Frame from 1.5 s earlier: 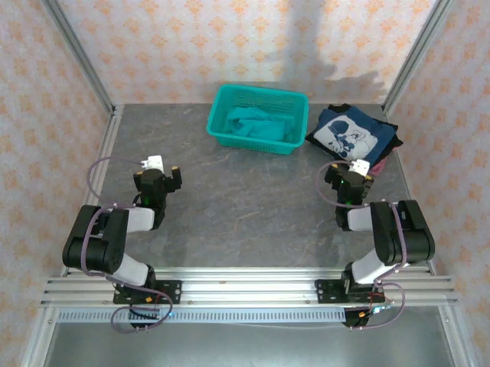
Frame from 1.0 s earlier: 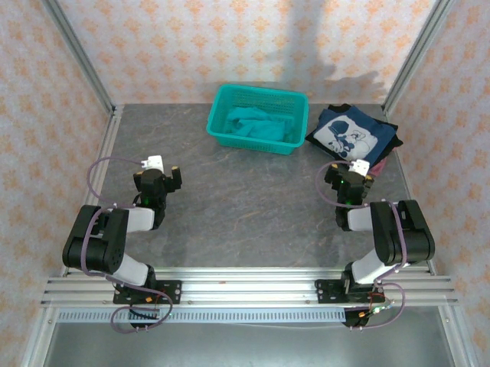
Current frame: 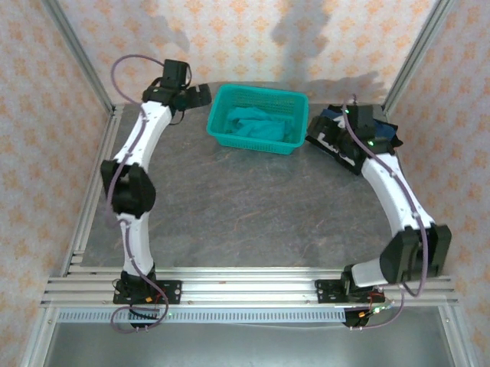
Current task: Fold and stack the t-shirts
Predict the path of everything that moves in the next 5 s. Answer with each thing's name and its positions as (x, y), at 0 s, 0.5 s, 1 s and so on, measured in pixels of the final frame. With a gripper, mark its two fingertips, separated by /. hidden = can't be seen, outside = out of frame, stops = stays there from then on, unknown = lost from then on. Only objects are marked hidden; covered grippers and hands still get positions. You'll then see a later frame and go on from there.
teal plastic basket: (257, 119) (257, 118) (257, 117) (243, 128) (212, 133) (181, 138) (151, 131) (142, 127) (146, 125) stops
teal t-shirt: (258, 125) (258, 125) (257, 124) (247, 126) (235, 108) (222, 89) (240, 144) (252, 189) stops
robot's left gripper: (177, 101)/(203, 95) (193, 118)/(214, 112) (209, 125)/(215, 123) (206, 148)/(209, 147) (205, 174)/(208, 173) (156, 173)/(159, 170) (130, 168)/(131, 164) (135, 155)/(145, 131) (137, 148)/(156, 126) (204, 187)/(225, 179) (222, 185)/(235, 181)
robot's right gripper: (314, 127)/(339, 138) (270, 118)/(293, 126) (259, 116)/(281, 124) (246, 125)/(269, 130) (242, 152)/(251, 154) (228, 83)/(229, 84) (248, 85)/(249, 86) (274, 155)/(291, 166) (264, 186)/(282, 189) (258, 213)/(274, 212) (253, 208)/(267, 209)

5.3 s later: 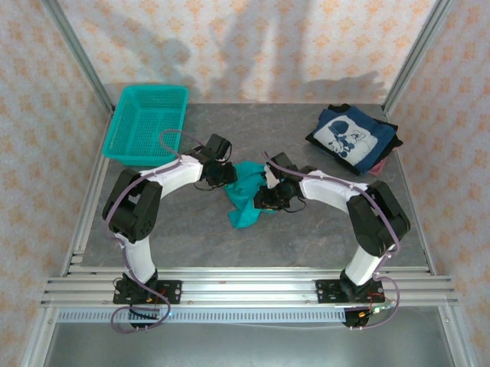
teal t-shirt: (251, 191) (252, 191) (252, 191) (252, 190) (250, 181) (247, 156) (261, 130) (299, 133) (260, 157) (256, 171) (254, 177)
robot's left gripper: (230, 180)/(233, 179) (232, 179)/(232, 179) (233, 180)/(233, 180) (232, 180)/(232, 180) (231, 178)/(231, 178) (197, 124)/(197, 124) (159, 94)/(159, 94) (213, 91)/(213, 91) (177, 135)/(179, 134) (154, 147)/(179, 130) (170, 162)/(198, 152)
robot's right gripper: (256, 207)/(262, 207) (259, 208)/(265, 208) (262, 202)/(271, 203) (264, 197)/(267, 198) (269, 190)/(269, 190) (292, 137)/(292, 137) (346, 100)/(347, 100) (385, 51)/(385, 51) (299, 67)/(302, 68) (279, 122)/(297, 128) (289, 201)/(300, 206)

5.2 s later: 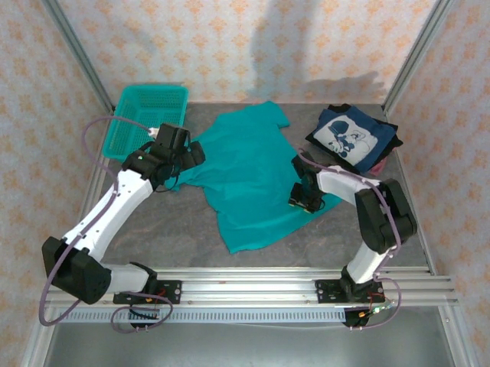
teal t-shirt: (254, 177) (269, 180) (274, 179) (277, 179) (276, 181) (273, 183) (267, 177) (269, 177) (269, 177) (268, 174) (263, 161)
robot's left gripper: (168, 163)/(195, 152) (154, 172)/(182, 160) (166, 205)/(192, 197) (176, 218)/(194, 210) (181, 215)/(187, 213) (182, 214)/(182, 214) (184, 208)/(184, 208) (197, 194)/(197, 194) (198, 194)/(198, 194) (197, 192)/(197, 192) (184, 163)/(184, 163)
robot's right gripper: (294, 204)/(305, 209) (329, 198)/(342, 202) (324, 167)/(343, 176) (316, 222)/(333, 233) (314, 247)/(331, 258) (313, 247)/(324, 254) (310, 212)/(321, 216) (318, 205)/(334, 213) (325, 234)/(335, 243) (325, 230)/(328, 233) (334, 174)/(334, 175)

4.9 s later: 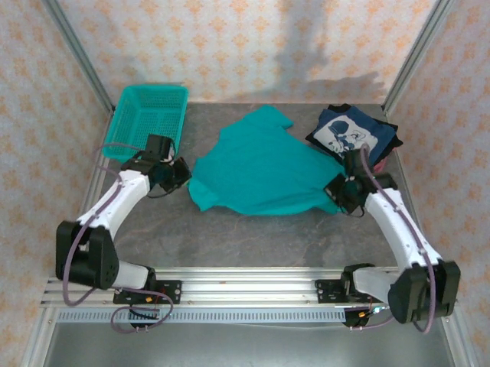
teal t-shirt: (266, 167) (252, 136) (251, 122) (256, 107) (255, 110) (249, 173) (249, 190) (250, 200) stops
robot's left gripper: (189, 177)/(189, 177) (151, 90)/(151, 90) (148, 30)/(148, 30) (168, 23)/(168, 23) (166, 69)/(166, 69) (166, 222)/(166, 222) (156, 252)/(166, 240) (150, 225)/(166, 209) (154, 246)/(169, 233) (163, 241)/(167, 237) (165, 238)/(166, 237)
robot's right gripper: (332, 197)/(332, 197) (343, 109)/(343, 109) (349, 57)/(350, 57) (355, 53)/(356, 53) (348, 99)/(348, 99) (330, 218)/(330, 218) (330, 227)/(339, 237) (334, 203)/(347, 216) (330, 226)/(344, 238) (329, 229)/(342, 239) (327, 235)/(339, 243)

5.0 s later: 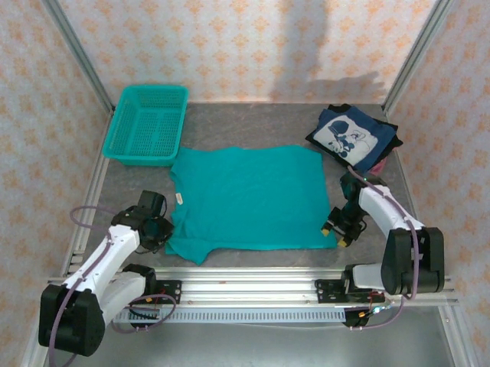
robot's left gripper: (165, 238)/(166, 237) (166, 237)/(167, 237) (164, 240)/(164, 240) (164, 234)/(164, 234) (167, 235)/(167, 235) (167, 226)/(183, 212) (183, 213)/(197, 208) (181, 219)/(183, 219) (155, 215)/(166, 210) (204, 189)/(216, 187) (225, 161)/(236, 159)
robot's right gripper: (327, 235)/(338, 243) (327, 242)/(336, 248) (333, 239)/(333, 239) (332, 221)/(333, 222) (343, 221)/(343, 222) (342, 235)/(343, 235) (342, 234)/(342, 235) (342, 233)/(342, 233) (341, 231)/(341, 231) (341, 230)/(341, 230) (344, 228)/(344, 228)

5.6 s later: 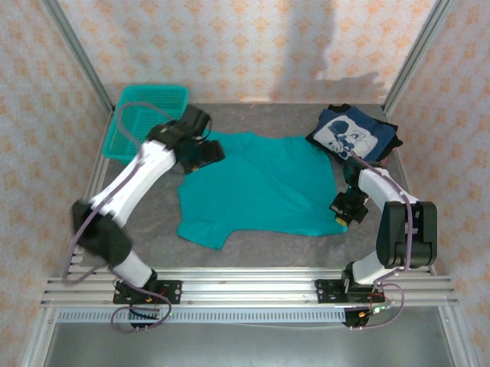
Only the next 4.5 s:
teal t-shirt: (258, 186) (258, 186) (258, 186) (257, 186) (258, 182) (258, 176) (257, 172) (257, 170) stops
robot's left gripper: (199, 166)/(219, 158) (166, 242)/(182, 231) (179, 233)/(187, 226) (181, 230)/(182, 229) (184, 208)/(184, 208) (187, 195)/(187, 195) (182, 191)/(182, 191) (181, 184)/(181, 184) (182, 181)/(182, 181) (176, 164)/(190, 155)
robot's right gripper: (342, 223)/(342, 223) (340, 222)/(340, 222) (340, 221)/(340, 221) (340, 220)/(341, 220) (342, 212)/(342, 212) (341, 199)/(341, 199) (339, 190)/(339, 190) (338, 183)/(338, 183) (336, 181)/(337, 181) (331, 156)/(341, 161)

